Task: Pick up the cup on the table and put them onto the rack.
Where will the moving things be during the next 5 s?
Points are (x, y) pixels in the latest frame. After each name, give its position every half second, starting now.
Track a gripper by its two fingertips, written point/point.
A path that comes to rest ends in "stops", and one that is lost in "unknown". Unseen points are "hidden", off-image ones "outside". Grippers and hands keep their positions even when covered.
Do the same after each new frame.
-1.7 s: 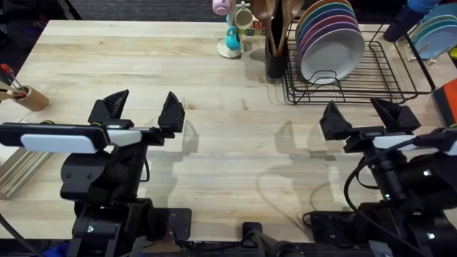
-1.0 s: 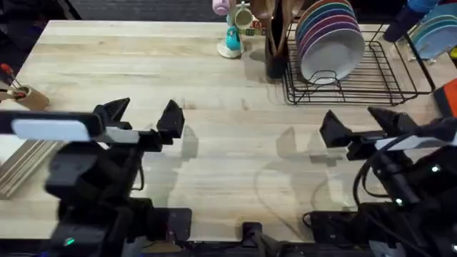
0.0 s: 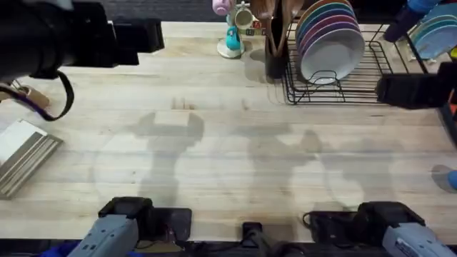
robot's right gripper: (382, 80)/(437, 77) (410, 92)/outside outside outside outside outside outside outside (452, 140)/outside outside outside

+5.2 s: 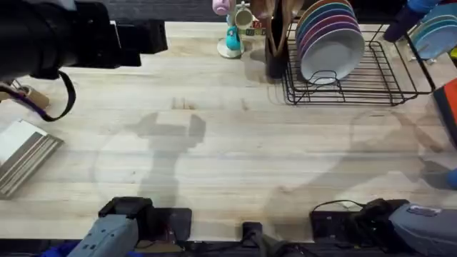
blue plastic cup: (455, 177) (456, 141) (454, 63) (392, 43) (345, 55) (318, 69) (309, 74) (304, 79) stops
robot's right gripper: outside outside outside (378, 28)/(378, 28) (332, 44)/(332, 44) (306, 60)/(306, 60) (297, 68)/(297, 68) (291, 76)/(292, 75) (290, 77)/(297, 73) (291, 72)/(298, 68) (284, 70)/(304, 59)

